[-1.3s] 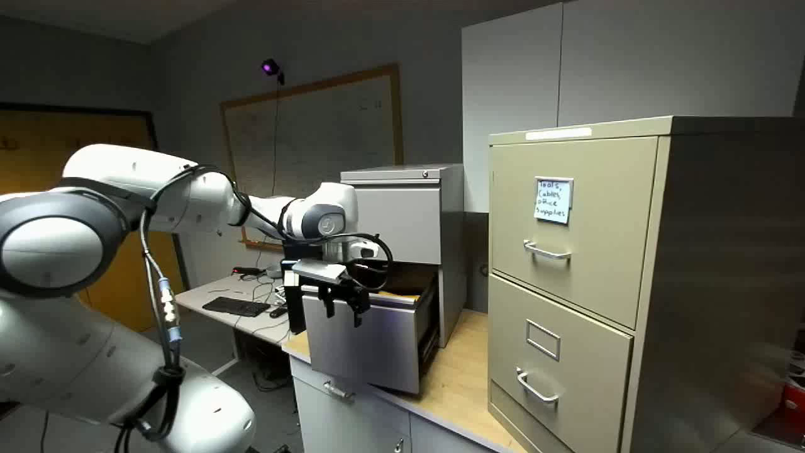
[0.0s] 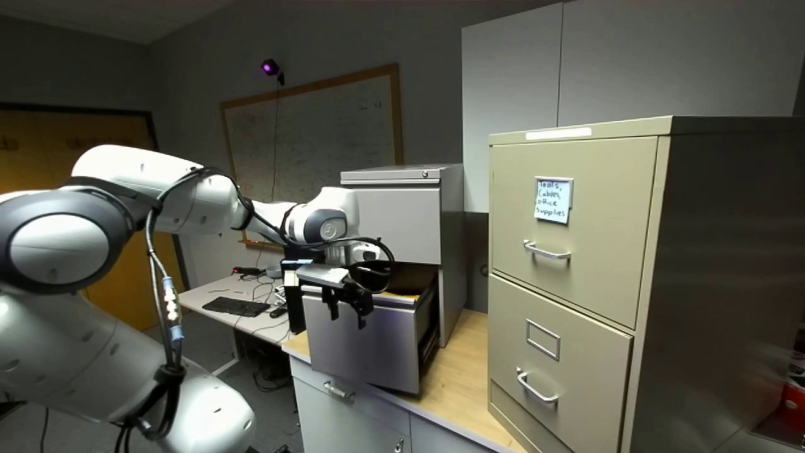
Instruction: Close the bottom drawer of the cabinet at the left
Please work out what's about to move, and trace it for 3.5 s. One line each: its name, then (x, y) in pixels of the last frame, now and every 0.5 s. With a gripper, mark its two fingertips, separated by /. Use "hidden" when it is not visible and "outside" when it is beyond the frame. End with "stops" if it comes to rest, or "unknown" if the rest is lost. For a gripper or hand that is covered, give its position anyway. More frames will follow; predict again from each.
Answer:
grey cabinet drawer: (372, 331) (372, 331) (372, 331) (374, 328) (378, 322) (383, 316) (388, 309) (391, 305)
robot gripper: (335, 318)/(361, 328) (357, 316)/(370, 322) (374, 317)/(381, 323) (381, 311)/(388, 317) (384, 298)/(392, 303) (391, 286)/(402, 291) (403, 275)/(416, 280) (410, 269)/(424, 274)

